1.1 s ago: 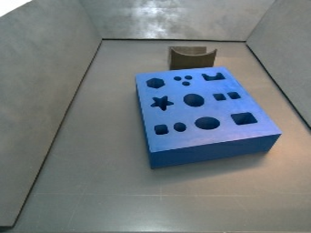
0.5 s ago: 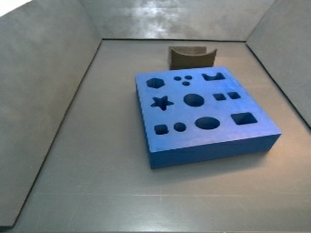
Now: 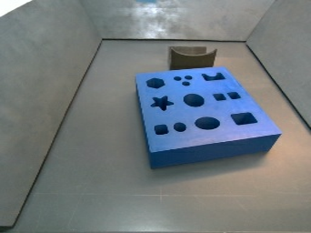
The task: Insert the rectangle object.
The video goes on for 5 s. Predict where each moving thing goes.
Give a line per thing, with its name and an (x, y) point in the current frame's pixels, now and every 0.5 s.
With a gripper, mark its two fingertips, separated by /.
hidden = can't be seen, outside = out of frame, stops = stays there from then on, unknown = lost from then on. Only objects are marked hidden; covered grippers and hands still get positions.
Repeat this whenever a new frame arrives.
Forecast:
light blue rectangular peg: (146, 0) (154, 3) (177, 7) (204, 10) (225, 31) (239, 50) (247, 70) (248, 84) (244, 91) (246, 92) (248, 90)
gripper: outside outside outside outside (245, 30)/(219, 22) (256, 53)/(236, 42) (262, 76)/(246, 63) (258, 95)/(245, 81) (255, 98)/(244, 85) (259, 101)/(248, 87) (261, 103)/(249, 89)

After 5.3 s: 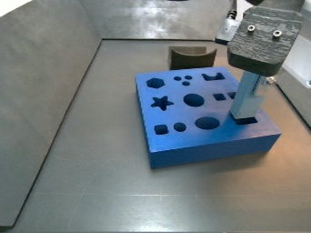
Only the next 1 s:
light blue rectangular peg: (250, 88) (255, 94) (240, 103)
blue board with shaped holes: (201, 112) (202, 113) (193, 111)
gripper: (261, 96)/(250, 83) (268, 103)/(256, 89) (249, 113)/(240, 99)

